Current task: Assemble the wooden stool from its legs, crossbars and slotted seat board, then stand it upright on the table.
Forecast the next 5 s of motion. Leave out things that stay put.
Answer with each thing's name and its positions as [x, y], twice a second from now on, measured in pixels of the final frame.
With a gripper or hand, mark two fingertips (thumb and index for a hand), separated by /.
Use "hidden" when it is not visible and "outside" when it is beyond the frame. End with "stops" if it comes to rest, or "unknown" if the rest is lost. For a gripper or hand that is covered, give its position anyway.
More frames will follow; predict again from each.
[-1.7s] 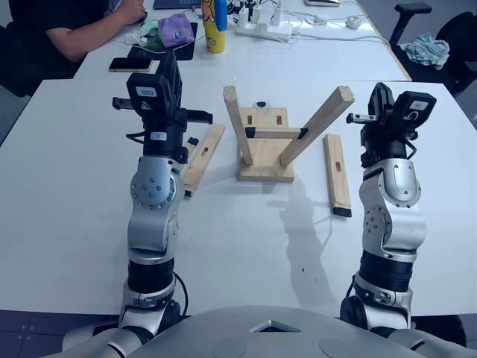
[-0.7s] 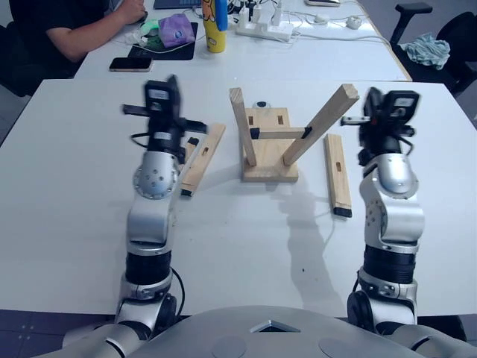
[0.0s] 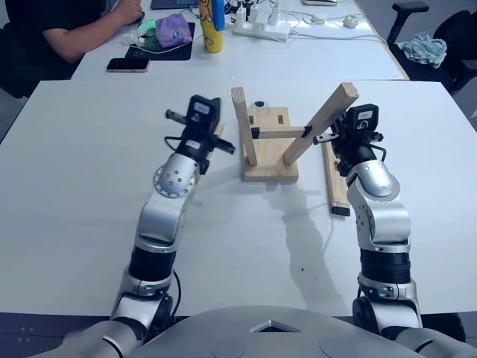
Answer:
wooden stool seat with two legs and crossbar: [277, 135] [279, 135] [274, 135] [266, 134] [252, 120] [251, 120] [250, 121] [249, 126] [259, 137] [264, 142] [265, 141]
left gripper: [216, 98]/[220, 98] [235, 175]/[236, 177] [240, 184]/[241, 186] [243, 176]/[244, 178] [234, 162]/[236, 164] [234, 164]/[236, 166] [230, 162]/[232, 164] [216, 156]/[218, 158] [194, 148]/[195, 151] [218, 175]/[219, 177] [241, 172]/[242, 175]
right gripper: [335, 113]/[338, 112] [320, 128]/[322, 126] [303, 142]/[304, 140] [285, 156]/[286, 153] [251, 169]/[252, 167] [279, 134]/[280, 132] [268, 121]/[269, 118] [261, 127]/[262, 124] [270, 130]/[271, 128] [300, 133]/[301, 131] [301, 145]/[302, 142]

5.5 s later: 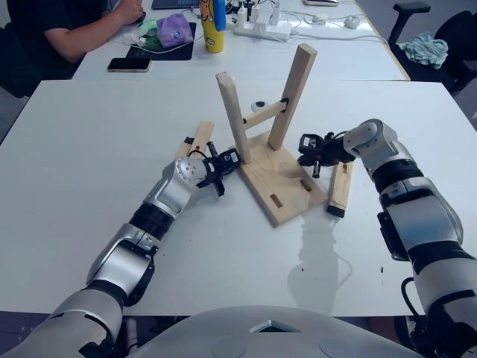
wooden stool seat with two legs and crossbar: [273, 146] [263, 143] [255, 140] [251, 137] stops
short wooden crossbar with black ends: [180, 157] [180, 157] [180, 157] [180, 157] [180, 157] [180, 157] [179, 157] [178, 156] [176, 140] [200, 139] [222, 148]
left gripper: [238, 160]/[240, 162] [231, 152]/[232, 154] [226, 143]/[228, 145] [212, 137]/[216, 138] [156, 145]/[169, 147] [159, 157]/[174, 160] [166, 163]/[181, 167] [166, 163]/[179, 167] [163, 151]/[176, 156] [185, 153]/[198, 160] [205, 160]/[217, 169]
right gripper: [298, 162]/[298, 159] [285, 164]/[286, 161] [277, 162]/[278, 159] [274, 157]/[274, 154] [274, 152]/[274, 150] [266, 150]/[267, 148] [259, 150]/[262, 147] [254, 152]/[264, 144] [246, 154]/[259, 148] [242, 137]/[250, 135] [240, 126]/[247, 123]

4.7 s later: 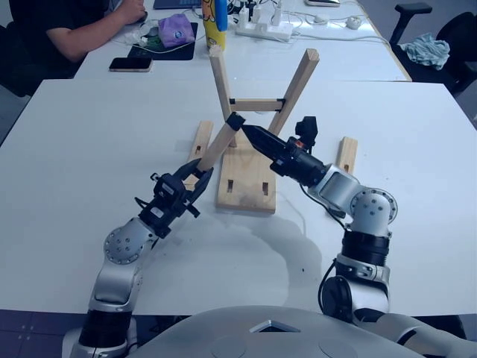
short wooden crossbar with black ends: [218, 146] [225, 149] [239, 151] [285, 151] [331, 151] [369, 152] [372, 154] [375, 157] [376, 159] [365, 154] [354, 145]
slotted wooden leg with black tip: [342, 177] [342, 177] [342, 177] [342, 177] [342, 177] [342, 177] [341, 177] [343, 178] [342, 178] [334, 176] [328, 175]
left gripper: [200, 159]/[213, 168] [208, 161]/[219, 170] [212, 162]/[224, 171] [206, 157]/[224, 169] [199, 152]/[224, 167] [196, 149]/[225, 167] [200, 152]/[229, 170] [202, 153]/[230, 171] [203, 153]/[232, 171] stops
right gripper: [241, 126]/[247, 125] [239, 126]/[247, 122] [245, 128]/[256, 120] [292, 132]/[302, 126] [338, 136]/[347, 131] [377, 140]/[386, 136] [382, 142]/[392, 138] [385, 146]/[395, 142] [387, 149]/[397, 145] [373, 143]/[383, 139] [362, 132]/[372, 128]
human hand: [145, 11]/[145, 6] [145, 11]/[145, 6] [144, 10]/[145, 5] [140, 8]/[143, 6] [136, 6]/[141, 6] [132, 4]/[139, 6] [132, 4]/[140, 6] [133, 4]/[141, 6] stops

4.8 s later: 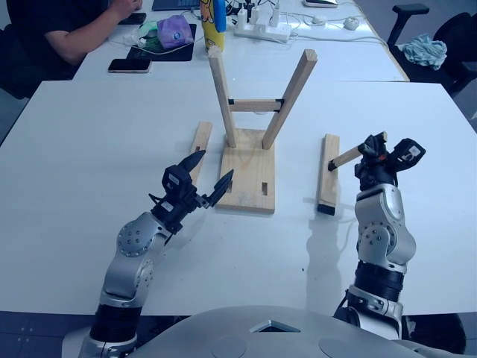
short wooden crossbar with black ends: [358, 151] [348, 135] [354, 144] [356, 149] [356, 150] [352, 148] [348, 146] [344, 147] [343, 156] [337, 154] [334, 152]
right gripper: [365, 140]/[375, 136] [357, 118]/[367, 116] [363, 128]/[373, 125] [366, 134]/[376, 131] [366, 136]/[375, 133] [359, 133]/[368, 129] [352, 129]/[361, 126] [346, 129]/[356, 126] [346, 142]/[356, 139] [339, 140]/[349, 137] [326, 148]/[341, 150]
human hand: [136, 5]/[142, 4] [137, 5]/[142, 4] [137, 5]/[142, 4] [137, 5]/[142, 4] [137, 5]/[142, 4] [137, 6]/[142, 4] [138, 7]/[142, 5] [138, 8]/[143, 6] [139, 12]/[144, 10] [140, 15]/[144, 13] [139, 10]/[143, 8]

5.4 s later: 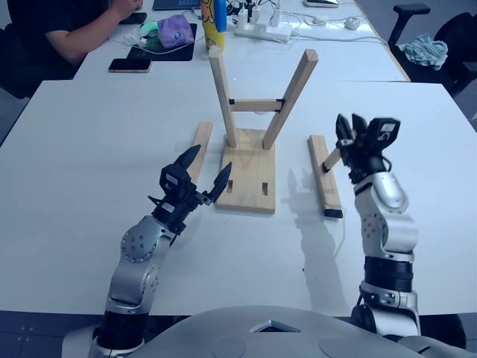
short wooden crossbar with black ends: [339, 151] [339, 151] [338, 151] [341, 151] [344, 151] hidden [366, 175] [366, 175] [366, 175] [361, 147] [340, 132]
slotted wooden leg with black tip: [326, 176] [326, 176] [324, 176] [325, 176] [329, 176] [339, 175] [339, 175] [339, 175] [339, 175] [332, 165] [325, 162]
left gripper: [200, 145]/[231, 162] [202, 146]/[234, 161] [203, 145]/[234, 161] [201, 144]/[232, 159] [200, 143]/[231, 158] [200, 143]/[231, 158] [200, 147]/[230, 163] [199, 155]/[230, 169] [198, 156]/[230, 170] [199, 153]/[230, 167] [199, 151]/[231, 167]
right gripper: [340, 114]/[354, 114] [382, 21]/[388, 22] [343, 97]/[350, 97] [356, 71]/[363, 72] [358, 62]/[365, 63] [327, 112]/[333, 112] [346, 137]/[353, 137] [341, 170]/[358, 168] [337, 187]/[353, 184] [337, 183]/[348, 177] [336, 181]/[341, 166]
human hand: [137, 4]/[142, 3] [138, 4]/[142, 3] [135, 15]/[134, 19] [137, 14]/[136, 18] [139, 13]/[137, 18] [138, 13]/[137, 18] [137, 13]/[136, 19] [130, 15]/[129, 20] [131, 15]/[129, 21] [134, 15]/[133, 20] [135, 15]/[134, 21]

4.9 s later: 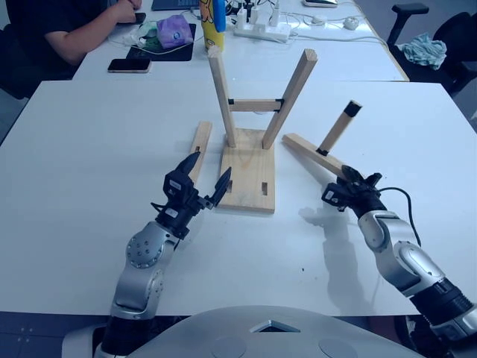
short wooden crossbar with black ends: [339, 128] [341, 148] [341, 149] [342, 149] [342, 149] [343, 149] [345, 147] [340, 138] [340, 139] [340, 141] [341, 143]
left gripper: [200, 151]/[231, 167] [198, 151]/[229, 166] [198, 151]/[228, 166] [198, 151]/[229, 166] [198, 150]/[228, 165] [196, 150]/[227, 164] [194, 148]/[225, 163] [194, 146]/[224, 161] [194, 145]/[224, 160] stops
right gripper: [338, 179]/[343, 166] [326, 187]/[333, 169] [301, 180]/[325, 166] [350, 145]/[353, 139] [346, 157]/[370, 154] [341, 164]/[367, 157] [338, 169]/[364, 156] [329, 186]/[353, 171] [331, 184]/[351, 168] [336, 178]/[351, 159] [343, 175]/[353, 154]
human hand: [135, 15]/[134, 21] [135, 15]/[134, 21] [135, 15]/[134, 21] [136, 15]/[136, 20] [136, 15]/[134, 20] [136, 15]/[135, 20] [137, 15]/[136, 20] [136, 15]/[134, 20] [129, 12]/[129, 14] [120, 8]/[122, 7] [113, 5]/[117, 2]

